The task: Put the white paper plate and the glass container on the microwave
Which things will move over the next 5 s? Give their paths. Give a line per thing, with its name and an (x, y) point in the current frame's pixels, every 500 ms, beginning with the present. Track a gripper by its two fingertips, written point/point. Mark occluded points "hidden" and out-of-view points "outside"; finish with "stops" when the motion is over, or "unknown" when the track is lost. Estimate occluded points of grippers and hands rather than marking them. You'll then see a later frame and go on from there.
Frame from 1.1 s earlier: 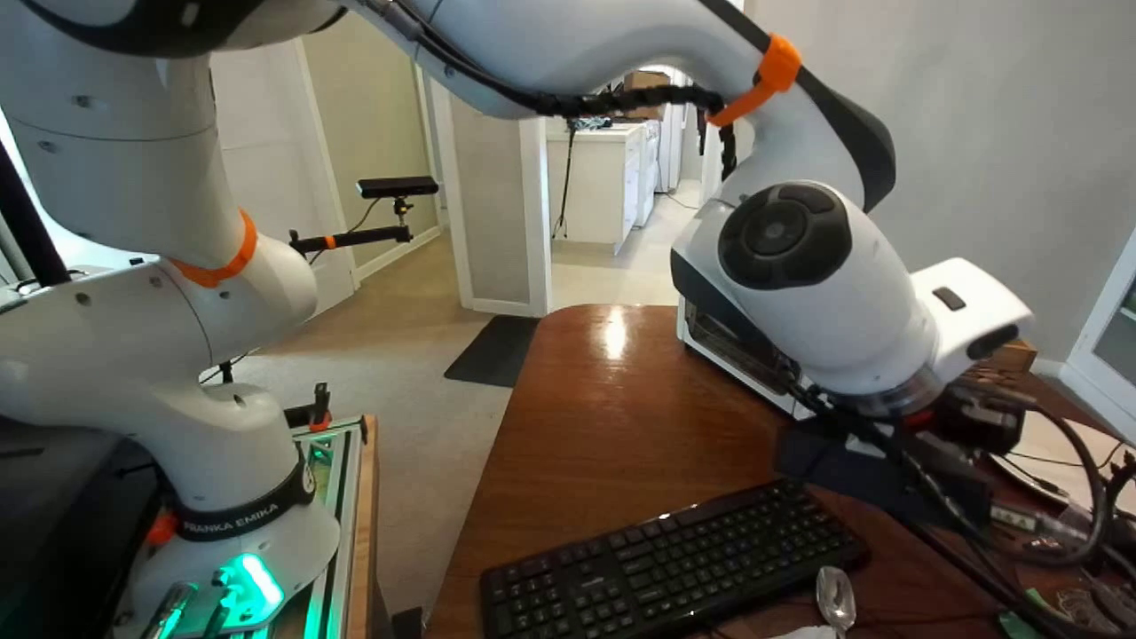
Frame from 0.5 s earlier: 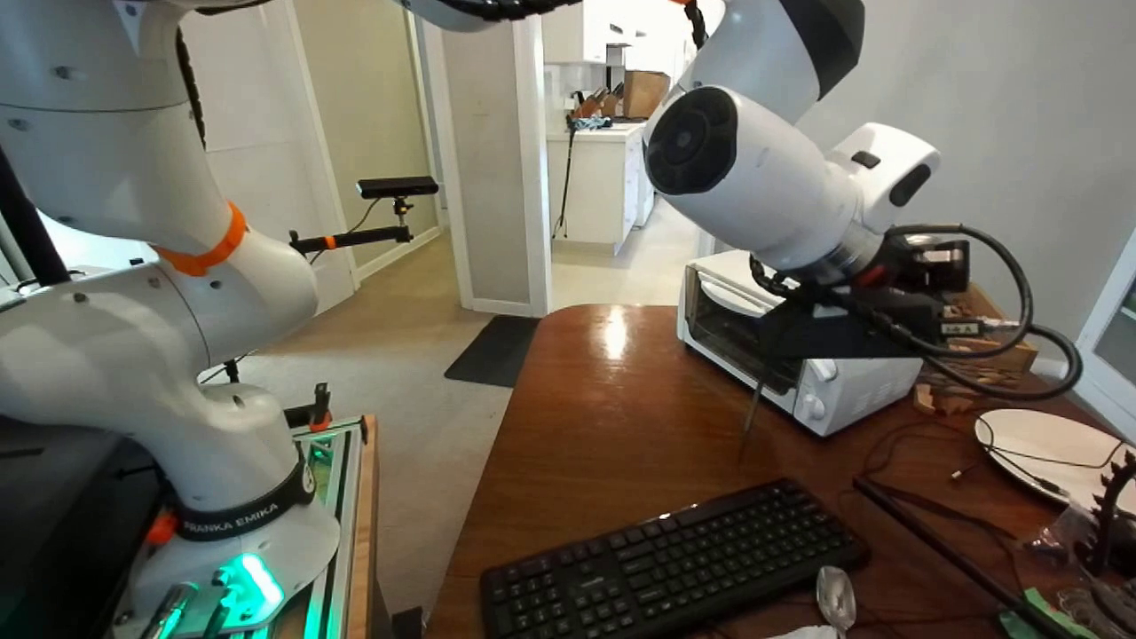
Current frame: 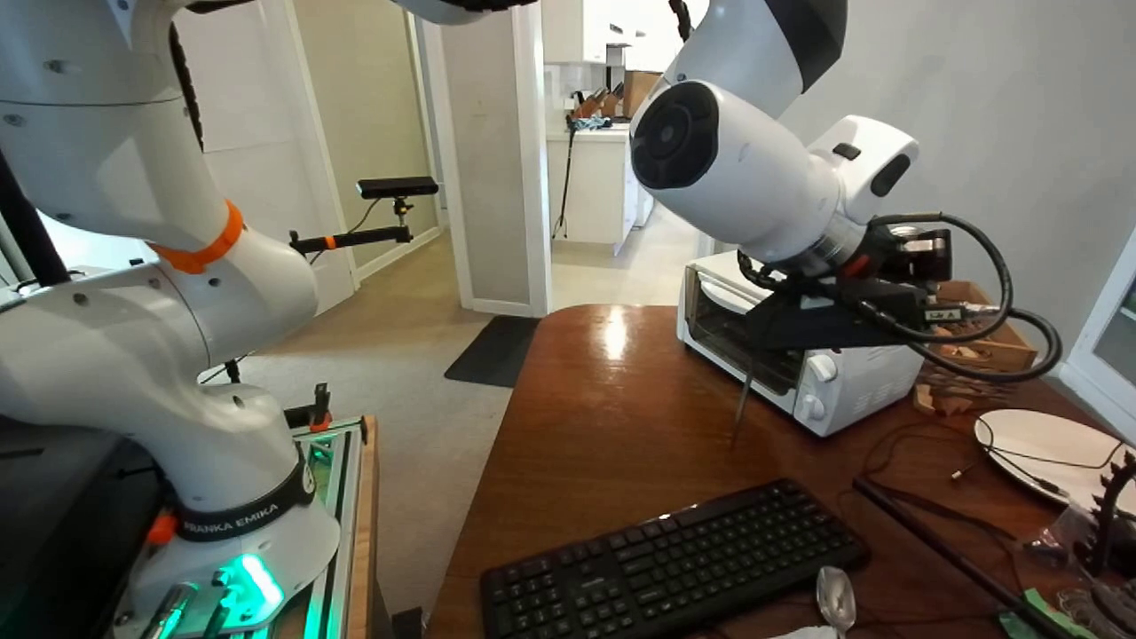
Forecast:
gripper: (926, 288)/(878, 295) (886, 221)/(846, 234) (856, 167)/(822, 183) (833, 158)/(801, 172) (835, 179)/(802, 187) (851, 231)/(815, 233) (851, 245)/(815, 245) (862, 296)/(825, 293) (863, 283)/(827, 282) (873, 286)/(837, 285) (874, 285)/(838, 284)

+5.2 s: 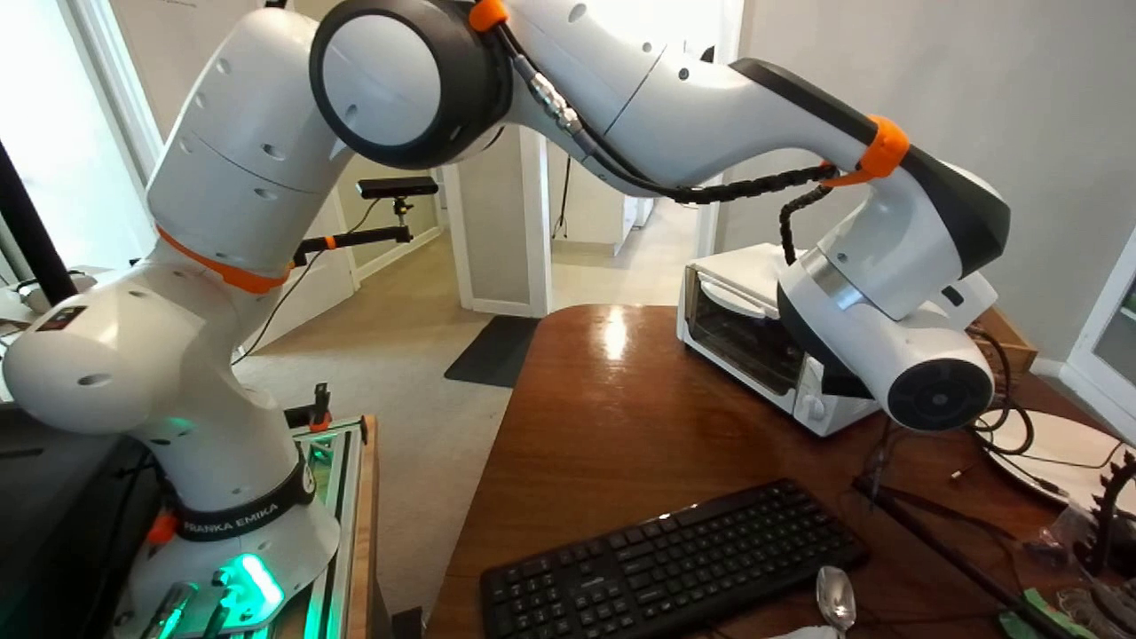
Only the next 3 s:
gripper: (876, 283)/(841, 282) (880, 285)/(847, 281) (882, 282)/(850, 276) (883, 285)/(852, 279) (897, 291)/(847, 280) (907, 303)/(845, 290) (895, 342)/(826, 330)

